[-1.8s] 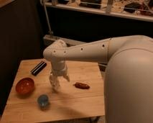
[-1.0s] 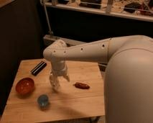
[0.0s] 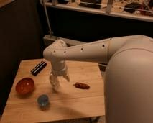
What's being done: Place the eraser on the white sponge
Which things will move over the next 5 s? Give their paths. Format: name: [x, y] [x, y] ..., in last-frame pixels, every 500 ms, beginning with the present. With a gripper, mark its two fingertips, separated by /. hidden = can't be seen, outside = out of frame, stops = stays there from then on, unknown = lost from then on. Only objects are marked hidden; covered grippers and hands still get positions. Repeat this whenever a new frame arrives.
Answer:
robot's right gripper: [54, 80]/[69, 79] [58, 79]/[73, 78] [65, 67]/[78, 67] [55, 57]/[68, 56] [44, 58]/[56, 56] [35, 61]/[47, 59] [35, 60]/[45, 62] [34, 61]/[45, 63] [35, 63]/[45, 65] [35, 64]/[45, 66] [35, 64]/[45, 67]

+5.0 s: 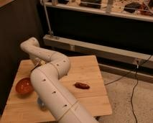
black eraser with white stripes: [39, 68] [39, 68] [40, 65] [42, 62] [44, 60] [53, 59] [60, 61] [62, 66] [62, 69] [62, 70] [62, 70]
robot's right gripper: [35, 64]/[45, 67] [35, 65]/[45, 67] [38, 67]/[41, 68] [42, 65]/[42, 65] [47, 55]/[48, 55] [55, 54]/[56, 54] [62, 58]/[63, 58] [64, 63]/[65, 63] [64, 64]/[65, 64] [63, 66]/[64, 66] [60, 67]/[67, 68]

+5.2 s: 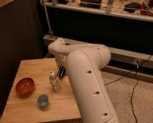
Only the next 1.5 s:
robot's right gripper: [59, 67]/[68, 68] [56, 67]/[70, 67] [55, 66]/[69, 67] [56, 61]/[71, 63]

